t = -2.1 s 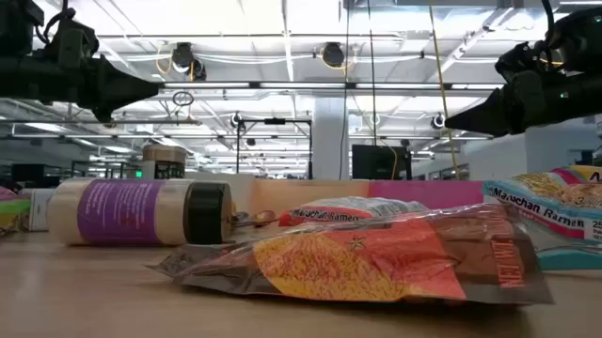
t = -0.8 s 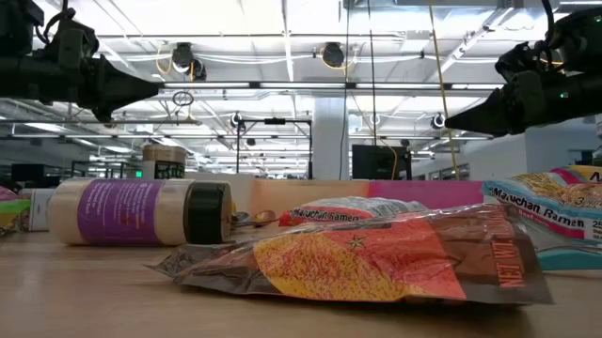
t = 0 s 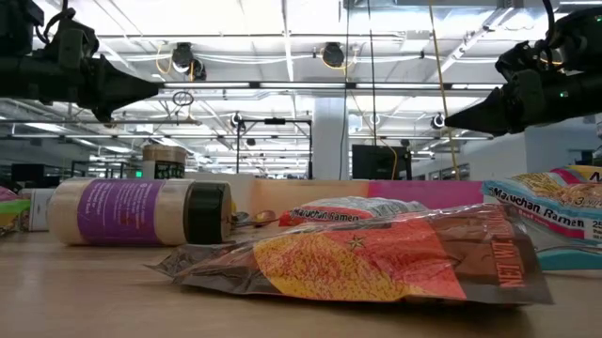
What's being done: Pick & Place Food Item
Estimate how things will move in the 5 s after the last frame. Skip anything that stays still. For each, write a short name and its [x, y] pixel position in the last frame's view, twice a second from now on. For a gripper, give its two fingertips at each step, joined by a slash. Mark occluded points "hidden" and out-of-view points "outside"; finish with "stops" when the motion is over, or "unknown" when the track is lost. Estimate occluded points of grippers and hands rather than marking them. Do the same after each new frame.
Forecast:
robot's left gripper: [160, 91]/[160, 89] [160, 91]/[160, 89] [160, 85]/[160, 85] [159, 72]/[159, 68] [160, 74]/[159, 65] [172, 97]/[178, 83] [193, 109]/[195, 101] [188, 111]/[191, 104] [185, 146]/[195, 142] [171, 130]/[180, 124] [167, 155]/[173, 156]
robot's right gripper: [446, 130]/[446, 130] [445, 127]/[445, 128] [445, 128]/[445, 128] [439, 108]/[439, 108] [425, 91]/[424, 94] [403, 94]/[398, 114] [396, 126]/[390, 147] [396, 128]/[390, 148] [403, 150]/[397, 168] stops

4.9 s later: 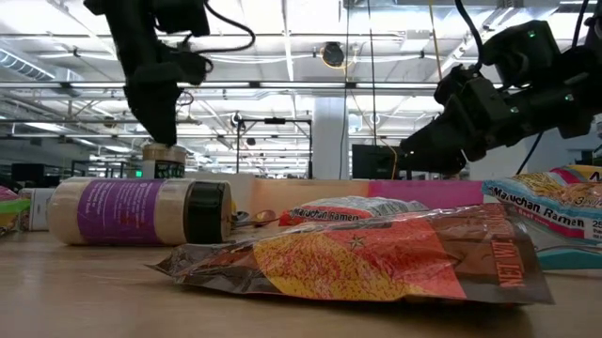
robot's left gripper: [168, 149]/[174, 147] [163, 166]/[166, 170] [162, 166]/[165, 170] [139, 168]/[138, 171] [136, 142]/[154, 138] [123, 140]/[163, 137] [116, 168]/[154, 176] [116, 184]/[152, 197] [124, 186]/[161, 197] [114, 184]/[147, 197] [89, 171]/[115, 189]
robot's right gripper: [399, 148]/[396, 166] [405, 163]/[402, 179] [409, 170]/[407, 187] [409, 171]/[407, 187] [409, 171]/[406, 187] [406, 166]/[404, 183] [408, 170]/[406, 186] stops

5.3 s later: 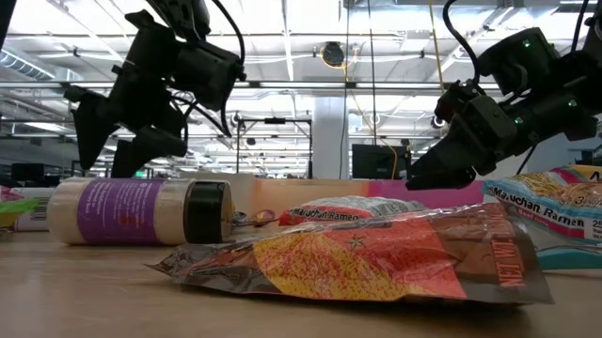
spice jar with tan lid: hidden hidden hidden hidden hidden hidden hidden hidden [152, 124] [204, 71] [235, 78]
robot's left gripper: [76, 161]/[103, 183] [104, 165]/[136, 180] [103, 190]/[139, 201] [102, 202]/[138, 212] [102, 204]/[136, 214] [96, 211]/[131, 221] [98, 211]/[130, 221] [98, 186]/[127, 195] [130, 132]/[157, 121] [210, 75]/[218, 63] [243, 104]/[248, 97]
robot's right gripper: [409, 171]/[407, 187] [410, 173]/[407, 188] [410, 173]/[407, 188] [410, 173]/[407, 188] [410, 172]/[407, 188] [410, 172]/[407, 189] [410, 172]/[407, 189] [410, 172]/[407, 189] [400, 150]/[398, 170] [381, 101]/[382, 124] [335, 88]/[331, 100]

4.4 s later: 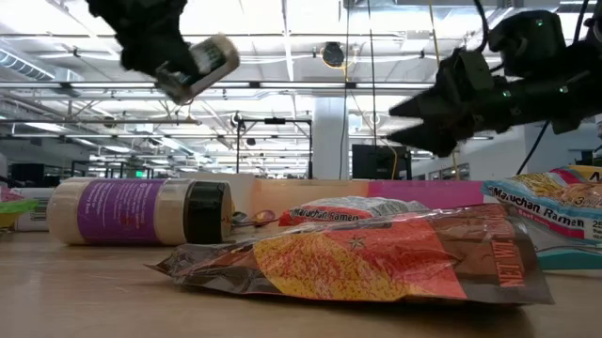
spice jar with tan lid: [198, 69] [229, 77] [261, 84] [261, 88] [259, 92] [261, 101] [270, 110] [272, 115] [273, 116] [275, 123] [278, 132]
robot's left gripper: [191, 86]/[201, 73] [236, 100]/[242, 94] [253, 104]/[257, 96] [254, 108]/[256, 100] [254, 109]/[257, 100] [252, 116]/[256, 110] [263, 119]/[266, 115] [261, 119]/[266, 116] [261, 119]/[265, 117] [263, 114]/[271, 109] [264, 109]/[272, 104]
robot's right gripper: [387, 110]/[385, 134] [340, 90]/[338, 108] [323, 64]/[321, 75] [307, 45]/[301, 67] [286, 43]/[282, 68] [275, 66]/[277, 84] [279, 89]/[285, 104] [286, 105]/[291, 118] [290, 111]/[293, 121] stops

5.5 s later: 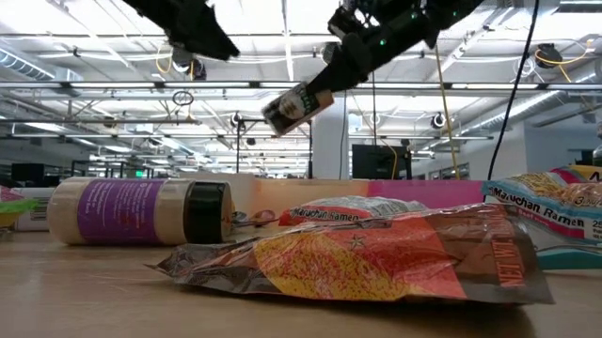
spice jar with tan lid: [297, 107] [319, 85] [339, 98] [356, 114] [358, 135] [366, 151] [376, 159] [375, 167] [374, 175] [373, 184] [372, 190]
robot's left gripper: [230, 56]/[239, 52] [191, 31]/[200, 15] [187, 85]/[196, 68] [224, 102]/[229, 75] [239, 99]/[245, 79] [239, 107]/[244, 88] stops
robot's right gripper: [308, 88]/[311, 92] [324, 69]/[329, 70] [341, 81]/[348, 85] [358, 99]/[365, 103] [355, 121]/[360, 123] [363, 140]/[365, 140] [373, 142]/[373, 142] [378, 156]/[377, 156] [371, 158]/[371, 156] [371, 172]/[370, 170] [371, 173]/[370, 171]

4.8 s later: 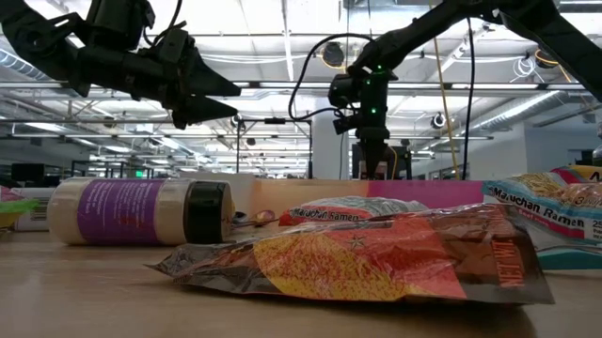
robot's left gripper: [239, 111]/[242, 92] [238, 112]/[242, 93] [238, 112]/[242, 93] [238, 113]/[241, 95] [238, 113]/[241, 94] [239, 112]/[241, 92] [239, 112]/[241, 92] [239, 112]/[241, 92] [239, 111]/[241, 90] [239, 105]/[239, 76] [230, 88]/[228, 54]
robot's right gripper: [371, 173]/[370, 171] [370, 173]/[369, 170] [366, 172]/[365, 171] [364, 172]/[363, 170] [364, 173]/[363, 169] [364, 172]/[363, 169] [375, 170]/[372, 165] [360, 128]/[359, 124] [340, 56]/[341, 80] [350, 9]/[330, 51] outside/[338, 35]

